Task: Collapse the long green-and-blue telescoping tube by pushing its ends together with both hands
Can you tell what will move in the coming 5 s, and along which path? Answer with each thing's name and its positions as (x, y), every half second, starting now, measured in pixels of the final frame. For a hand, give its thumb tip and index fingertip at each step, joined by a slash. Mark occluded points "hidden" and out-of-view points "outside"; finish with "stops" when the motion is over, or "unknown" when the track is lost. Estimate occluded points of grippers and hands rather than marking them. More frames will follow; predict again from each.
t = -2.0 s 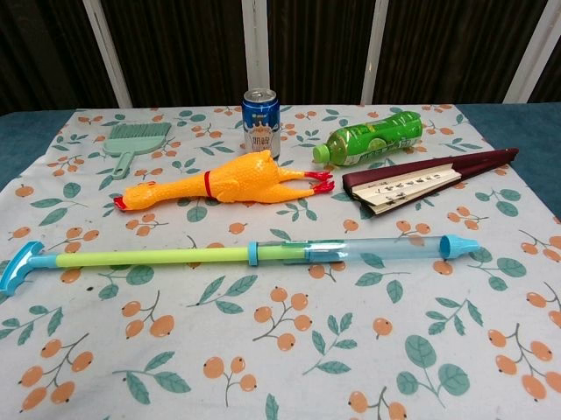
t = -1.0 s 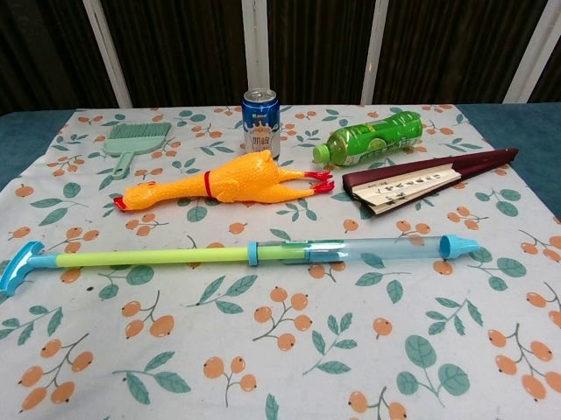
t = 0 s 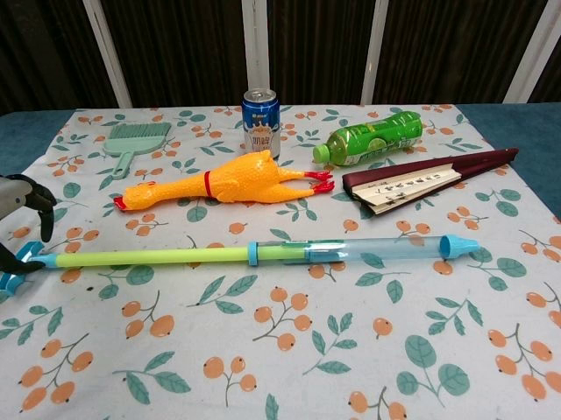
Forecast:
green-and-blue telescoping tube: (243, 254) (243, 254) (243, 254) (246, 251) (266, 243) (271, 242) (265, 242) (259, 240) (255, 239) (250, 237) (249, 238)
left robot hand: (45, 264)/(46, 241) (56, 269)/(57, 249) (59, 271)/(58, 253) (64, 265)/(60, 249) (82, 255)/(77, 239) (86, 255)/(82, 239) (80, 254)/(76, 238) (74, 251)/(70, 235) (70, 249)/(66, 233) (65, 243)/(62, 228) (64, 243)/(60, 227)
right robot hand: outside outside outside outside outside (499, 244)/(458, 154) (461, 237)/(436, 171) (464, 244)/(449, 204) (458, 250)/(446, 216) (458, 252)/(451, 227) (460, 258)/(456, 236)

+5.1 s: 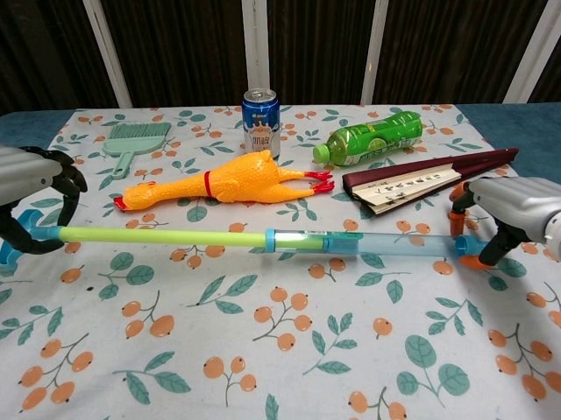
green-and-blue telescoping tube: (249, 239) (251, 232) (272, 230) (305, 228) (322, 229) (323, 231) (315, 234) (310, 240) (309, 241) (306, 236) (301, 238)
left robot hand: (64, 243)/(60, 228) (62, 241)/(59, 226) (80, 242)/(77, 226) (108, 242)/(104, 226) (127, 240)/(123, 223) (134, 243)/(131, 227) (132, 238)/(128, 221) (141, 244)/(137, 226) (160, 248)/(155, 230) (167, 242)/(161, 225) (176, 245)/(170, 229)
right robot hand: (460, 260)/(457, 237) (465, 247)/(462, 224) (466, 244)/(464, 224) (451, 243)/(453, 223) (438, 248)/(453, 233) (431, 249)/(446, 233) (420, 258)/(434, 242) (404, 265)/(418, 246) (391, 262)/(406, 242) (371, 260)/(385, 240) (347, 264)/(361, 245)

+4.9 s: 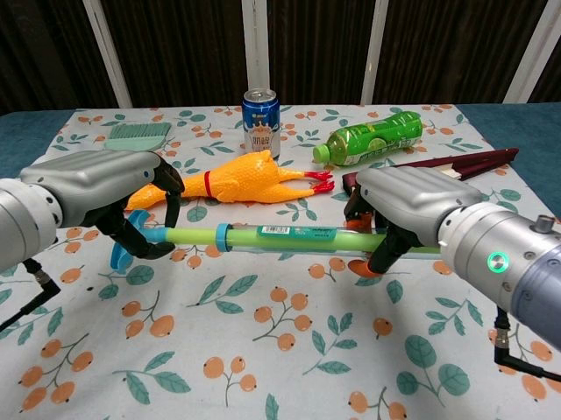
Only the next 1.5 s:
green-and-blue telescoping tube: (302, 240) (297, 233) (279, 262) (276, 269)
left robot hand: (174, 246)/(169, 229) (181, 242)/(175, 226) (147, 254)/(165, 187) (80, 231)/(107, 146)
right robot hand: (349, 265)/(362, 246) (342, 260)/(358, 243) (371, 259)/(351, 201) (448, 236)/(414, 153)

